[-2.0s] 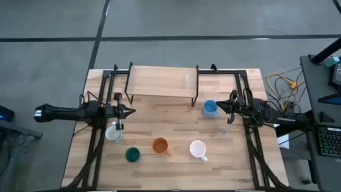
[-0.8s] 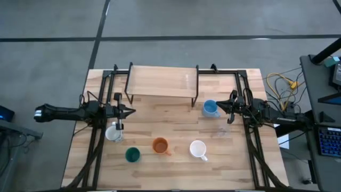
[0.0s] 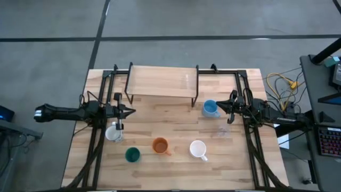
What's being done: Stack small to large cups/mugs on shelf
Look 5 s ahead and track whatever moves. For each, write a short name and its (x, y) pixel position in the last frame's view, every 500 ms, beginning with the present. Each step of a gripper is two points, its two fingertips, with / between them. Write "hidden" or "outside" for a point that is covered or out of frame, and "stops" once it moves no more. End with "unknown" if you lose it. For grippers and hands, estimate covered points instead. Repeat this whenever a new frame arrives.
robot's left gripper: (137, 112)/(137, 112) (137, 112)/(137, 112) (137, 112)/(137, 112) (137, 112)/(137, 112) (130, 109)/(130, 109) (130, 104)/(130, 104) (136, 99)/(136, 99) (144, 101)/(144, 101) (145, 102)/(145, 102) (146, 104)/(146, 104) (146, 108)/(146, 108)
robot's right gripper: (216, 103)/(216, 103) (216, 103)/(216, 103) (216, 103)/(216, 103) (216, 103)/(216, 103) (215, 106)/(215, 105) (217, 103)/(217, 103) (215, 100)/(215, 100) (208, 101)/(209, 101) (201, 112)/(201, 111) (189, 126)/(189, 125) (184, 140)/(184, 139)

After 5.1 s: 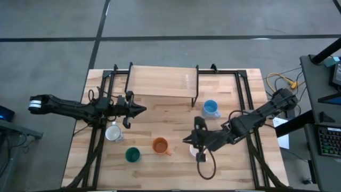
robot's left gripper: (146, 108)/(146, 108) (146, 110)/(146, 110) (147, 110)/(147, 110) (147, 110)/(147, 110) (147, 110)/(147, 110) (146, 110)/(146, 110) (141, 113)/(141, 113) stops
robot's right gripper: (183, 142)/(183, 141) (175, 148)/(175, 147) (174, 151)/(174, 150) (165, 157)/(165, 152) (157, 162)/(157, 153) (155, 164)/(154, 152) (148, 163)/(147, 150) (146, 165)/(144, 153) (152, 163)/(150, 152) (155, 160)/(153, 149) (157, 160)/(156, 148)

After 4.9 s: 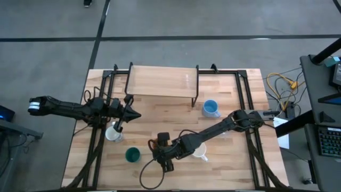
orange mug: (161, 146) (160, 146) (160, 143) (160, 140) (159, 137) (161, 117) (164, 93) (160, 77) (153, 70) (151, 70) (150, 70)
robot's left gripper: (140, 115)/(140, 115) (140, 115)/(140, 115) (140, 115)/(140, 115) (140, 115)/(140, 115) (140, 115)/(140, 115) (140, 115)/(140, 115) (137, 103)/(137, 103) (129, 87)/(129, 87) stops
robot's right gripper: (157, 160)/(156, 148) (158, 159)/(157, 149) (157, 156)/(157, 152) (157, 154)/(157, 154) (160, 148)/(160, 147) (164, 127)/(164, 127) (164, 101)/(164, 101) (160, 82)/(160, 82) (153, 75)/(153, 75) (150, 72)/(150, 72) (149, 74)/(149, 74)

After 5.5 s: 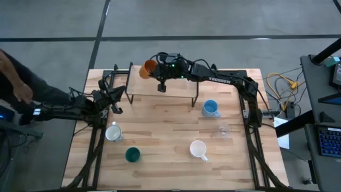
orange mug: (149, 69) (149, 70) (149, 71) (150, 72) (151, 72) (151, 72) (150, 73) (149, 75) (149, 75) stops

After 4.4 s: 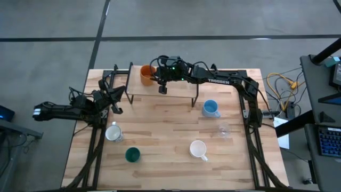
orange mug: (149, 75) (147, 77) (147, 77) (147, 77) (147, 77) (147, 77) (147, 76) (147, 76) (145, 75) (143, 73) (141, 70)
robot's left gripper: (128, 88)/(128, 88) (128, 88)/(128, 88) (128, 88)/(128, 88) (133, 92)/(133, 92) (152, 102)/(152, 102) (162, 98)/(162, 98) (155, 87)/(155, 87) (154, 84)/(154, 84) (150, 80)/(150, 80) (148, 77)/(148, 77) (146, 75)/(146, 75)
robot's right gripper: (150, 78)/(151, 75) (150, 79)/(151, 74) (151, 79)/(151, 74) (164, 86)/(164, 82) (185, 91)/(185, 89) (194, 94)/(194, 92) (196, 95)/(196, 93) stops

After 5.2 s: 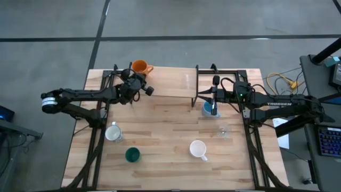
robot's left gripper: (145, 74)/(145, 74) (144, 73)/(144, 73) (146, 75)/(146, 75) (149, 90)/(149, 90) (145, 97)/(145, 97) (141, 98)/(141, 98) (139, 103)/(139, 103) stops
robot's right gripper: (196, 95)/(196, 93) (196, 95)/(196, 93) (196, 95)/(196, 93) (198, 102)/(198, 100) (198, 109)/(199, 108) (192, 123)/(193, 122) (190, 137)/(190, 136) (194, 151)/(194, 149) (204, 166)/(204, 166) (202, 169)/(202, 167) (198, 166)/(197, 157)

